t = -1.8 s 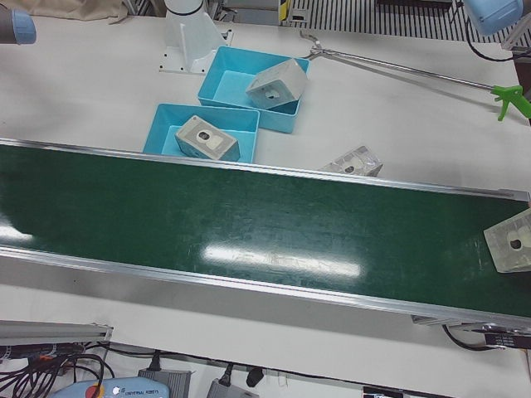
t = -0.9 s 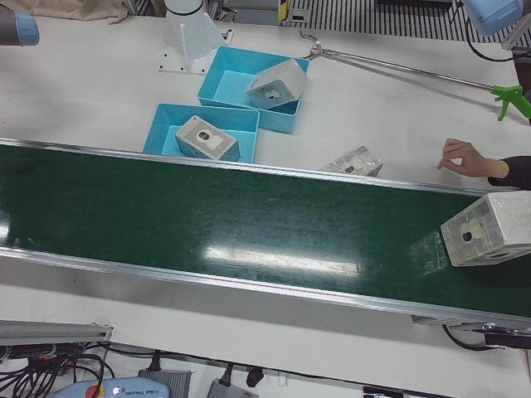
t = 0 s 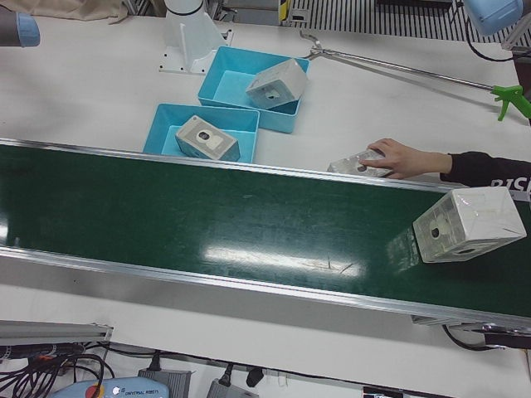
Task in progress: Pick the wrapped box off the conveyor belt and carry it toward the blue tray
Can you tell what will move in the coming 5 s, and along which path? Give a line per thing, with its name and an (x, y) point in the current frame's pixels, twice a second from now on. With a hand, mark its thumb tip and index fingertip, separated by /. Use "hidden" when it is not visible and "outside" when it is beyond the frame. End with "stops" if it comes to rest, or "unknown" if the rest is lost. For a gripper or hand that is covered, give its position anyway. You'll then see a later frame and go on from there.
large wrapped white box: (466, 225) (442, 222) (419, 220) (400, 217) (380, 215) (359, 212) (338, 210) (318, 207) (302, 206) (279, 203) (256, 201)

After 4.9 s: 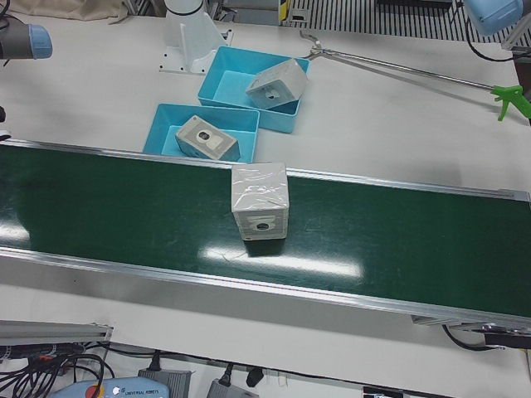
large wrapped white box: (261, 201) (240, 199) (219, 197) (197, 194) (175, 192) (159, 190) (143, 188) (127, 186) (109, 184) (92, 182) (80, 174)
left five-fingered robot hand: (11, 136)/(0, 212) (18, 136)/(2, 213) (25, 137)/(5, 213) (29, 136)/(10, 214) (32, 135)/(17, 216) (38, 135)/(24, 215) (45, 135)/(32, 214) (51, 135)/(39, 213) (67, 133)/(56, 217) (84, 132)/(72, 221) (85, 133)/(75, 202)

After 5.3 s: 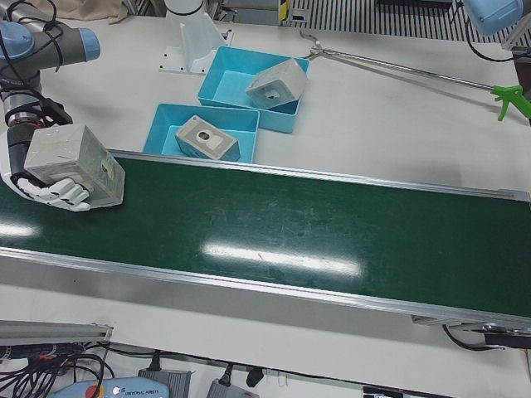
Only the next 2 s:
large wrapped white box: (76, 167) (112, 122) (149, 77) (164, 87) (172, 111)
left five-fingered robot hand: (80, 134)/(72, 182) (113, 96)/(116, 138) (146, 57)/(160, 95) (159, 60)/(172, 107) (168, 73)/(177, 132)

